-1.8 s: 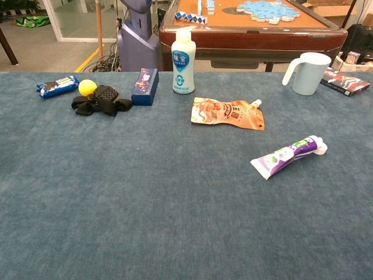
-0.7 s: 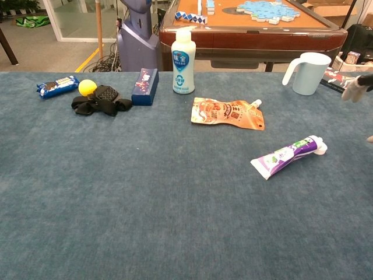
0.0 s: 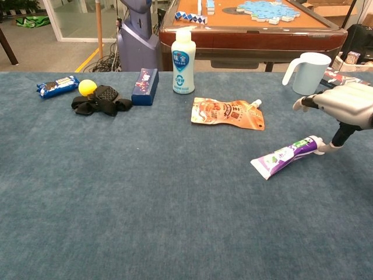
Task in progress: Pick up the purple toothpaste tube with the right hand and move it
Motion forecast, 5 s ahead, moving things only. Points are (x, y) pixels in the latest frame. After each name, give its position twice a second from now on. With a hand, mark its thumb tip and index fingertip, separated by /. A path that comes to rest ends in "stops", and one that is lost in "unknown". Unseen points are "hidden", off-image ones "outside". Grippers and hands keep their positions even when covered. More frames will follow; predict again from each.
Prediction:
purple toothpaste tube: (288, 156) (265, 150) (265, 150) (266, 151) (288, 157) (304, 161) (305, 161) (298, 164) (280, 173) (270, 178) (270, 178)
right robot hand: (319, 149)/(294, 109) (288, 138)/(262, 98) (286, 160)/(248, 118) (275, 176)/(235, 138) (299, 191)/(254, 153) (336, 179)/(290, 137) (344, 165)/(302, 123) (324, 169)/(283, 128) (302, 187)/(253, 142) (295, 192)/(246, 147) (285, 194)/(240, 148)

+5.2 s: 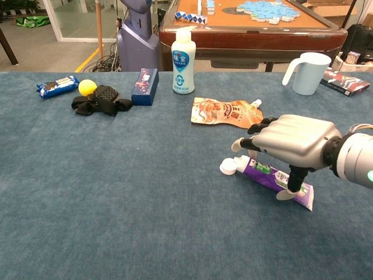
purple toothpaste tube: (270, 178) (270, 171) (271, 163) (271, 159) (271, 159) (272, 156) (275, 148) (263, 129) (226, 106) (191, 91) (182, 102)
right robot hand: (278, 197)/(234, 150) (277, 184)/(238, 137) (279, 174)/(251, 136) (277, 169)/(263, 142) (269, 164)/(262, 146) (271, 163)/(265, 144) (271, 153)/(264, 134) (257, 133)/(247, 111) (219, 109)/(209, 84) (184, 92)/(178, 68) (175, 104)/(169, 78)
left robot hand: outside outside outside outside outside outside outside (24, 136)/(64, 61) (59, 139)/(87, 82) (107, 140)/(106, 104) (115, 136)/(117, 98)

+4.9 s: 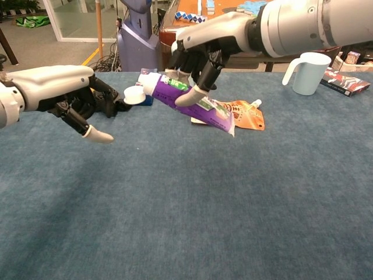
purple toothpaste tube: (184, 101) (171, 108) (175, 115) (178, 123) (185, 121) (170, 129) (135, 132) (110, 124) (97, 124) (88, 123) (86, 125)
right robot hand: (177, 103)/(171, 78) (163, 108)/(157, 82) (170, 118)/(164, 92) (173, 127)/(167, 101) (180, 125)/(175, 99) (165, 134)/(164, 104) (129, 137)/(132, 105) (103, 128)/(110, 98) (89, 126)/(98, 97) (80, 125)/(91, 97) (76, 125)/(88, 98)
left robot hand: (112, 139)/(117, 99) (135, 114)/(116, 90) (132, 111)/(112, 98) (131, 108)/(111, 94) (115, 88)/(103, 76) (75, 32)/(90, 35) (69, 1)/(93, 12) (91, 10)/(114, 31) (106, 9)/(126, 31) (111, 19)/(130, 38) (113, 27)/(131, 44)

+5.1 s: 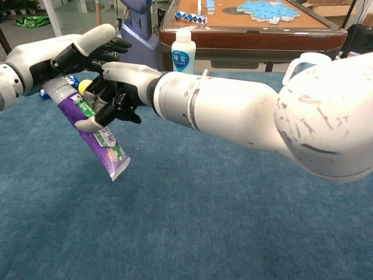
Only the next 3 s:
purple toothpaste tube: (86, 125) (83, 125) (84, 125) (130, 137) (172, 143) (178, 169) (177, 170)
right robot hand: (76, 125)/(88, 98) (73, 125)/(85, 98) (73, 124)/(85, 97) (120, 139)/(121, 113) (163, 147)/(155, 124) (184, 151)/(166, 123) (186, 131)/(154, 87)
left robot hand: (113, 28)/(131, 45) (114, 26)/(131, 45) (114, 25)/(131, 44) (98, 21)/(116, 40) (88, 25)/(104, 43) (72, 29)/(89, 45) (60, 29)/(78, 44)

